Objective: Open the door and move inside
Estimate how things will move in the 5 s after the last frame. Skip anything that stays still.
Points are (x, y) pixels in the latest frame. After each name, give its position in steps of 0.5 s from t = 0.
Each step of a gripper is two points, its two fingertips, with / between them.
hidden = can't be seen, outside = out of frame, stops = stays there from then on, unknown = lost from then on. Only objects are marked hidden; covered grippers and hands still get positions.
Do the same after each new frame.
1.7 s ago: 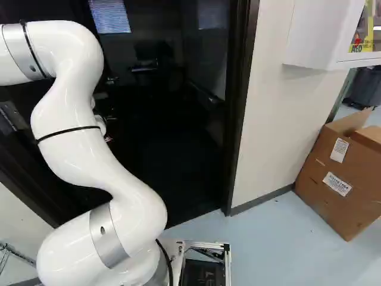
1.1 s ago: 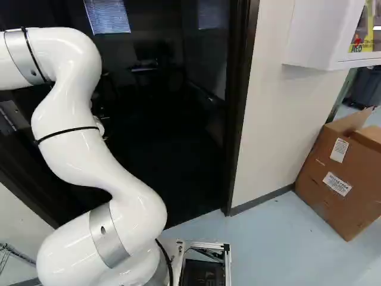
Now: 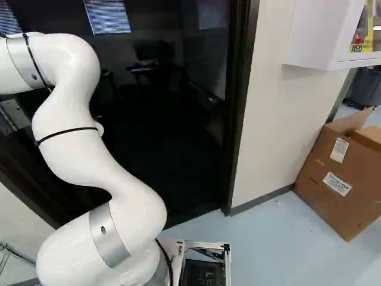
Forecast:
black robot gripper: (68, 108)/(101, 107) (73, 108)/(108, 107) (79, 108)/(114, 107) (85, 108)/(123, 107) (89, 110)/(130, 108) (94, 112)/(137, 111) (100, 114)/(143, 113) (105, 116)/(150, 115) (111, 118)/(158, 117) (117, 120)/(166, 119) (124, 121)/(174, 120)

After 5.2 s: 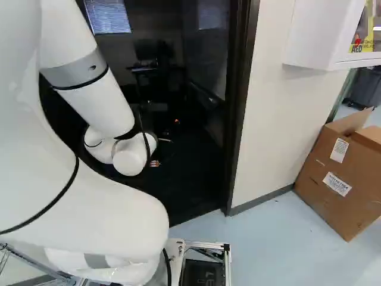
dark brown door: (39, 107) (36, 109) (34, 113) (32, 117) (31, 125) (32, 140) (32, 155) (32, 168) (32, 181) (31, 194) (29, 207)

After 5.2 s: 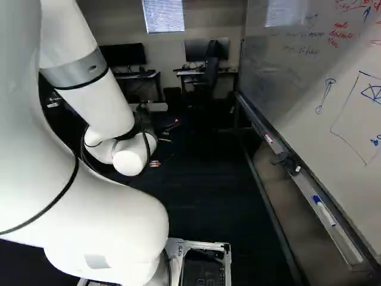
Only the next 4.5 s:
dark brown door: (29, 212) (27, 221) (25, 231) (23, 241) (20, 251) (17, 262) hidden hidden hidden hidden
black robot gripper: (126, 122)/(177, 121) (126, 122)/(177, 121) (126, 122)/(177, 121) (126, 122)/(177, 121) (126, 122)/(177, 121) (126, 122)/(177, 121) (126, 122)/(177, 121) (126, 122)/(177, 121) (127, 123)/(179, 122) (130, 127)/(184, 126)

